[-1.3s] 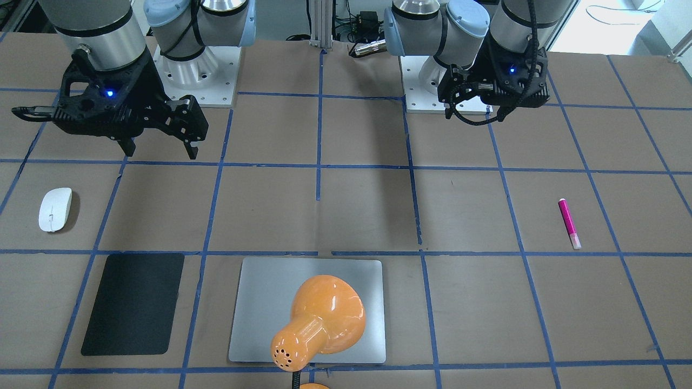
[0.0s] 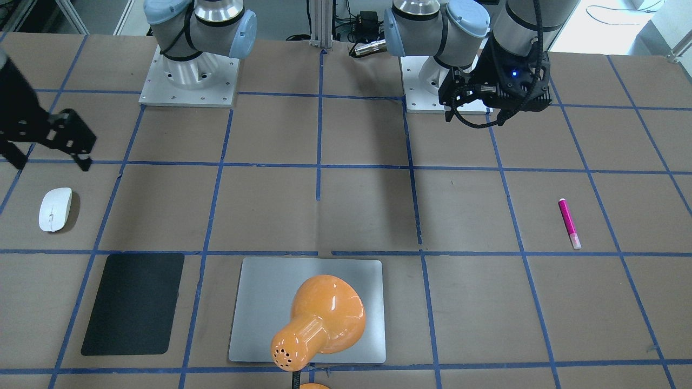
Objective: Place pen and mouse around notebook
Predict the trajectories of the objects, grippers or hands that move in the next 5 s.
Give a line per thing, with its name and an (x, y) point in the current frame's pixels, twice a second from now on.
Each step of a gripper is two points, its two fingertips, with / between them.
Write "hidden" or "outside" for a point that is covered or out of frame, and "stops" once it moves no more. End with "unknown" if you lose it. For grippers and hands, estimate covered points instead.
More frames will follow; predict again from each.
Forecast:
white computer mouse: (55, 210) (55, 210) (55, 210) (55, 210) (55, 210) (56, 212) (60, 227) (65, 242) (83, 260) (107, 279) (130, 298)
pink pen: (569, 224) (569, 224) (569, 224) (569, 224) (569, 224) (569, 224) (569, 224) (569, 224) (568, 227) (567, 233) (564, 238)
robot's left gripper: (496, 123)/(449, 120) (526, 130)/(480, 130) (577, 156)/(539, 162) (596, 167)/(561, 172) (603, 190)/(569, 194) (596, 209)/(563, 211) (584, 215)/(553, 216) (576, 218)/(554, 219) (567, 219)/(562, 220) (577, 220)/(571, 221) (561, 232)/(556, 235)
robot's right gripper: (90, 167)/(30, 165) (20, 176)/outside (37, 190)/outside (61, 215)/(21, 222) (76, 212)/(39, 218) (79, 211)/(46, 215) (71, 213)/(47, 215) (75, 237)/(48, 236) (129, 270)/(102, 268) (145, 292)/(119, 290) (149, 301)/(122, 300)

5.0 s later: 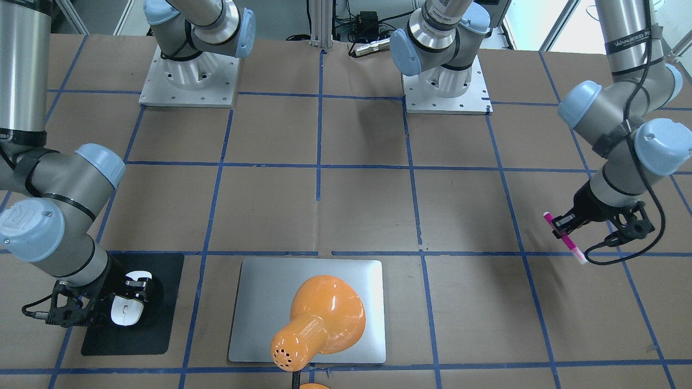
pink pen: (566, 238) (494, 239) (427, 240) (390, 232) (354, 224) (322, 217) stops
robot's left gripper: (563, 232)/(557, 235) (499, 239)/(494, 243) (419, 235)/(415, 241) (361, 224)/(359, 230) (329, 218)/(327, 224) (320, 214)/(318, 220) (320, 214)/(317, 222) (323, 203)/(312, 229) (379, 218)/(357, 245) (442, 222)/(408, 237) (494, 188)/(451, 197)
robot's right gripper: (149, 301)/(122, 300) (152, 298)/(117, 297) (155, 259)/(108, 257) (195, 168)/(142, 160) (204, 137)/(148, 132) (197, 130)/(138, 125) stops

